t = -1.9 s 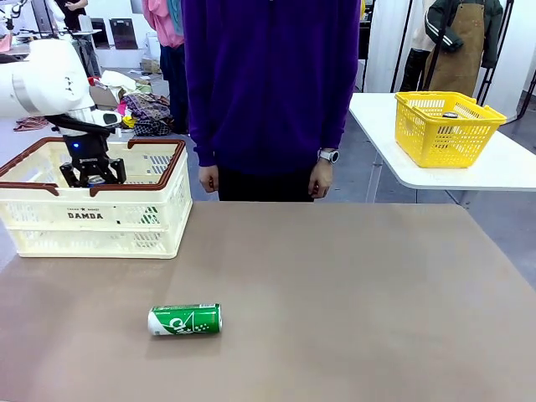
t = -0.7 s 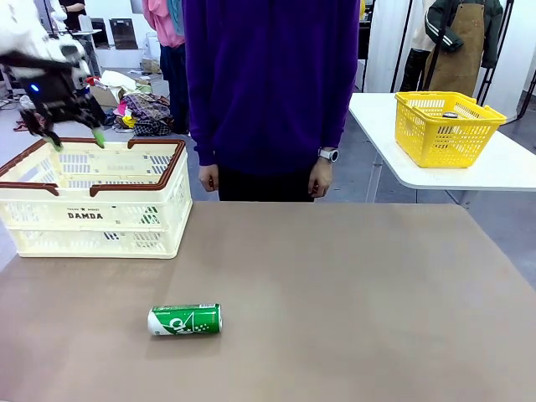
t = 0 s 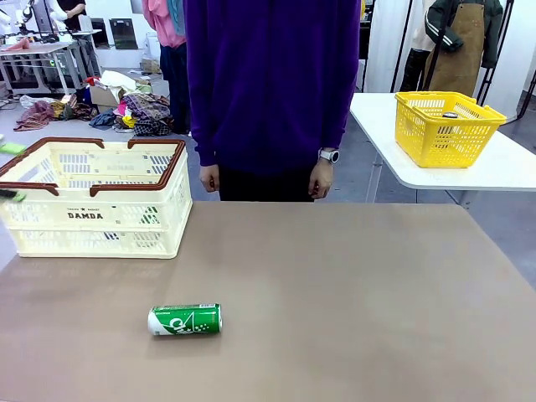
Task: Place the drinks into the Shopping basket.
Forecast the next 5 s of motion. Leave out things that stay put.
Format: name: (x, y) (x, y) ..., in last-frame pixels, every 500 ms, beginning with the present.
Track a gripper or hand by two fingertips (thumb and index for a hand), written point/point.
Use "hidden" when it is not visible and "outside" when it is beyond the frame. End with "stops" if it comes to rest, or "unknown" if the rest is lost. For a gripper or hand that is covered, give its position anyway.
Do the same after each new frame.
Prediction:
blue drink can: (448, 131) (448, 131) (448, 131) (448, 131) (449, 115) (412, 137) (314, 254) (276, 301) stops
hand on the left: (218, 189)/(213, 191) (219, 191)/(214, 193) (227, 195)/(221, 197) (251, 199)/(245, 202) (260, 198)/(254, 202) (237, 190)/(231, 193) (217, 172)/(212, 173) (207, 168)/(203, 169) (210, 179)/(206, 180) (224, 185)/(220, 187) (230, 182)/(226, 184)
hand on the right: (310, 194)/(316, 197) (311, 197)/(317, 199) (323, 183)/(330, 184) (382, 143)/(392, 141) (443, 102)/(456, 98) (404, 128)/(420, 124) (299, 243)/(328, 245) (258, 285)/(293, 295) (277, 211)/(291, 214) (317, 192)/(323, 193) (327, 193)/(333, 196)
robot's left gripper: (29, 151)/(28, 191) (7, 179)/(11, 220) (6, 175)/(11, 216) (5, 175)/(11, 216) (18, 180)/(23, 215) (119, 223)/(112, 219) (150, 243)/(143, 219) (74, 204)/(74, 187) outside (41, 202)/(38, 183) (197, 243)/(185, 207)

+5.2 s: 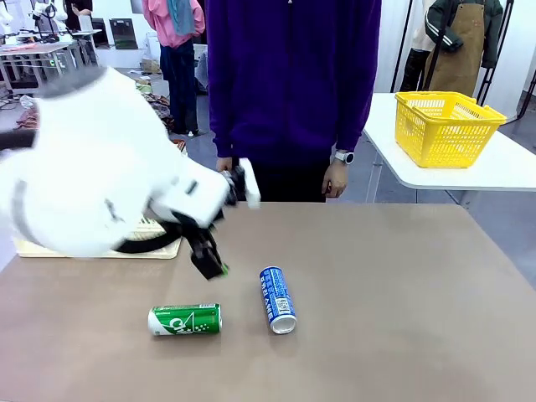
green soda can: (185, 320) (185, 320) (185, 320) (185, 320) (185, 320) (185, 320) (185, 319) (186, 318) (186, 317) (157, 270) (116, 222)
hand on the left: (230, 178)/(225, 181) (218, 179)/(213, 181) (215, 183)/(210, 184) (216, 186)/(211, 189) stops
hand on the right: (323, 193)/(329, 195) (315, 186)/(321, 188) (311, 186)/(317, 188) (309, 189)/(315, 191) (308, 191)/(314, 194) stops
robot's left gripper: (224, 272)/(215, 232) (222, 337)/(224, 295) (223, 339)/(226, 297) (216, 336)/(220, 295) (205, 320)/(209, 281) (191, 332)/(197, 294) (180, 346)/(188, 312) (190, 346)/(198, 313) (198, 339)/(202, 323) (194, 301)/(196, 286) (123, 235)/(125, 221)

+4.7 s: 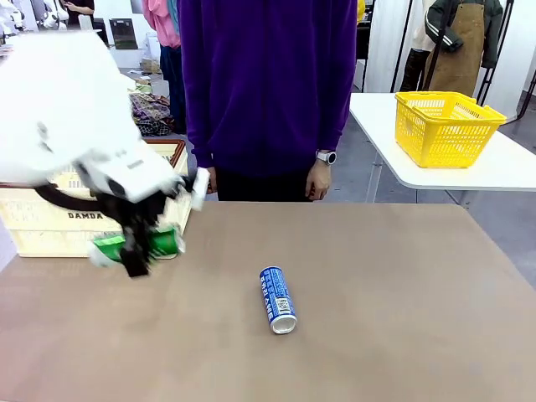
green soda can: (137, 246) (102, 206) (103, 180) (103, 154) (110, 148) (118, 147) (127, 157) (132, 179) (134, 194) (136, 209) (139, 219)
hand on the left: (215, 190)/(210, 193) (215, 189)/(210, 192) (216, 185)/(211, 187) (217, 180)/(213, 182) (217, 180)/(212, 181) (217, 181)/(211, 182) (216, 180)/(211, 180) (216, 177)/(211, 178) (215, 177)/(210, 178) (214, 180)/(209, 180) (210, 181)/(205, 184)
hand on the right: (307, 196)/(313, 199) (306, 194)/(312, 197) (306, 189)/(312, 191) (306, 184)/(312, 185) (305, 181)/(312, 183) (304, 180)/(312, 181) (308, 182)/(315, 180) (311, 183)/(316, 179) (310, 180)/(315, 176) (309, 183)/(315, 180) (313, 186)/(318, 187)
robot's left gripper: (164, 278)/(167, 263) (123, 233)/(125, 219) (123, 230)/(123, 218) (128, 160)/(116, 160) (137, 146)/(124, 148) (139, 142)/(125, 144) (147, 155)/(133, 157) (150, 179)/(137, 181) (150, 196)/(137, 197) (150, 197)/(136, 198) (156, 196)/(127, 197)

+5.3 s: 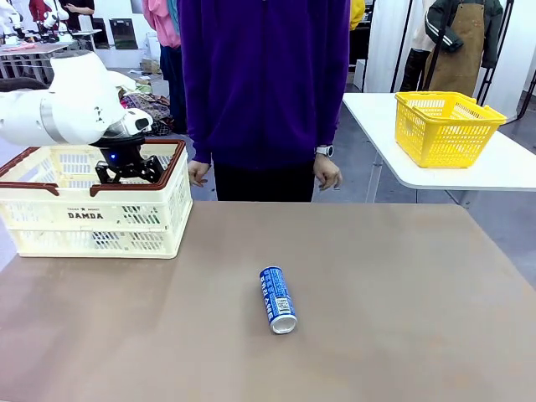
hand on the left: (206, 181)/(202, 186) (210, 188)/(204, 187) (211, 183)/(206, 191) (205, 187)/(202, 195) (206, 190)/(203, 196) (211, 192)/(207, 196) (213, 191)/(209, 194) (215, 191)/(211, 193) stops
hand on the right: (322, 184)/(323, 189) (313, 194)/(320, 192) (316, 194)/(321, 194) (312, 194)/(317, 196) stops
robot's left gripper: (157, 193)/(124, 195) (153, 171)/(120, 175) (112, 162)/(93, 178) (14, 175)/(25, 213) (10, 175)/(22, 214) (6, 175)/(19, 214) (7, 175)/(20, 214) (7, 175)/(19, 215) (59, 168)/(57, 207) (212, 250)/(181, 278) (209, 243)/(179, 271)

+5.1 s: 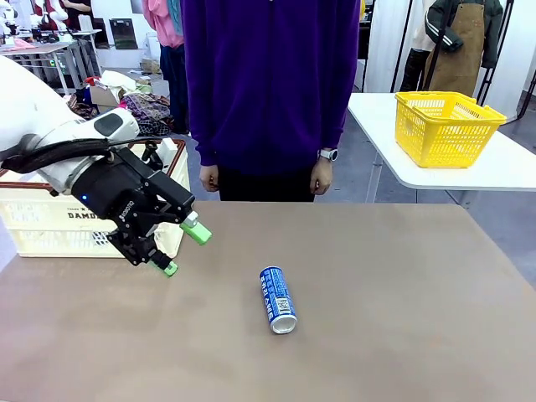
blue drink can: (277, 300) (277, 300) (277, 300) (277, 300) (277, 300) (277, 300) (278, 300) (264, 282) (223, 236) (183, 191) (194, 200)
robot's left gripper: (207, 242)/(178, 270) (283, 251)/(235, 277) (305, 268)/(256, 279) (303, 279)/(258, 281) (304, 278)/(260, 280) (301, 296)/(260, 299) (303, 302)/(265, 306) (292, 302)/(268, 304) (268, 267)/(242, 272) (210, 199)/(177, 208) (224, 213)/(192, 220)

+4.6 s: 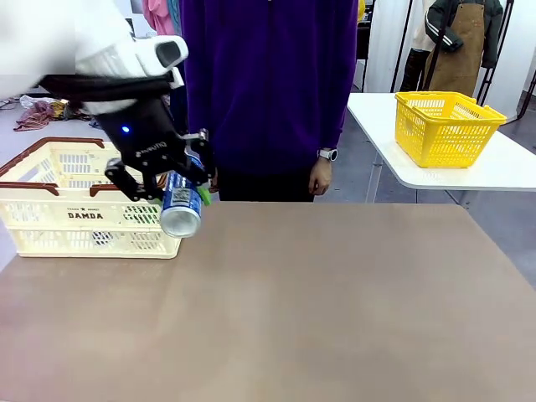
blue drink can: (183, 193) (197, 202) (149, 156) (130, 158) (123, 147) (129, 156) (133, 176) (135, 201) (136, 214) (136, 216) (136, 218)
robot's left gripper: (208, 200)/(175, 209) (224, 213)/(193, 220) (153, 148)/(126, 158) (140, 159)/(119, 163) (139, 153)/(118, 157) (145, 160)/(125, 163) (150, 182)/(130, 183) (148, 203)/(128, 204) (147, 212)/(126, 213) (149, 214)/(126, 215) (155, 208)/(121, 209)

